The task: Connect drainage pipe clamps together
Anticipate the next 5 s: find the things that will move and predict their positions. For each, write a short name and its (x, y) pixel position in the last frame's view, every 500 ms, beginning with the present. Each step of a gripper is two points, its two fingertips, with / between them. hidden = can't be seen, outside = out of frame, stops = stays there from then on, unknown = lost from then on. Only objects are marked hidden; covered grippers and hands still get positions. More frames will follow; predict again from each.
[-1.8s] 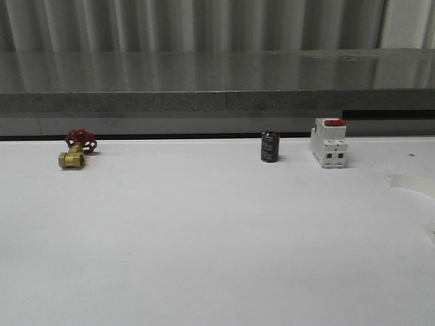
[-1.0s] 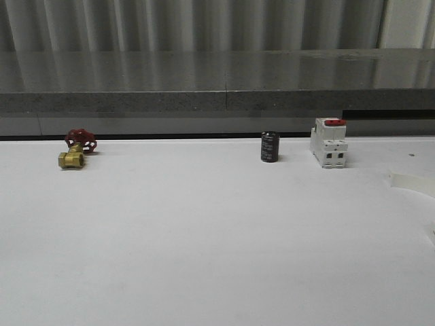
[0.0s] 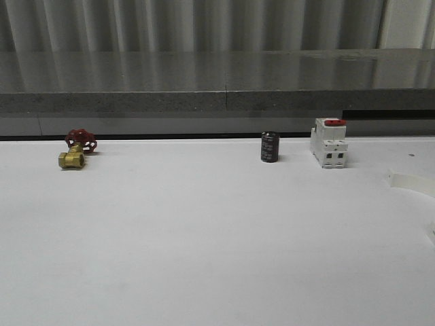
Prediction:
robot's left gripper: outside outside outside outside outside outside outside outside outside (7, 151)/(19, 150) (110, 184)/(121, 184)

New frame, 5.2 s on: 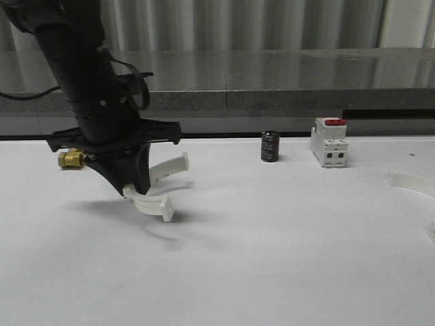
white half-ring pipe clamp: (156, 187) (163, 200) (167, 208) (169, 211) stops
robot's left gripper: (132, 193)/(143, 193) (140, 209)/(151, 208) (142, 212)/(154, 211) (132, 212)/(176, 209) (119, 140)/(164, 139) outside/(31, 54) outside outside outside outside outside

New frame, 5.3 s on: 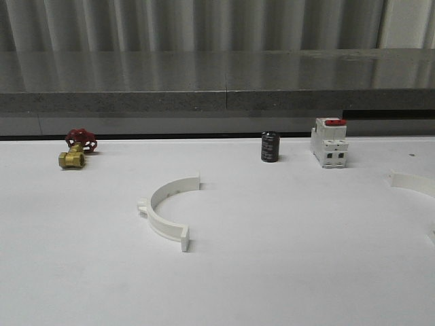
white half-ring pipe clamp: (427, 205) (427, 205) (427, 205) (427, 205) (427, 205) (425, 206) (421, 207) (414, 179) (345, 170) (290, 160) (248, 193)
robot's right gripper: outside outside outside outside outside outside outside outside (367, 179)/(385, 182) (307, 165)/(323, 167) (265, 193)/(281, 194)

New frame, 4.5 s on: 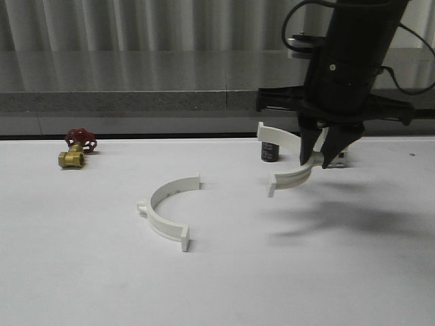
white half-ring pipe clamp: (290, 160) (248, 193) (236, 197) (228, 199) (225, 201) (221, 205) (221, 209) stops
robot's right gripper: (307, 165)/(323, 167) (265, 193)/(281, 194) (248, 203)/(264, 205) (245, 202)/(260, 204) (241, 202)/(256, 204) (238, 203)/(254, 205) (238, 203)/(253, 205) (226, 198)/(259, 204) (225, 191)/(259, 194) (271, 125)/(305, 124) (422, 85)/outside

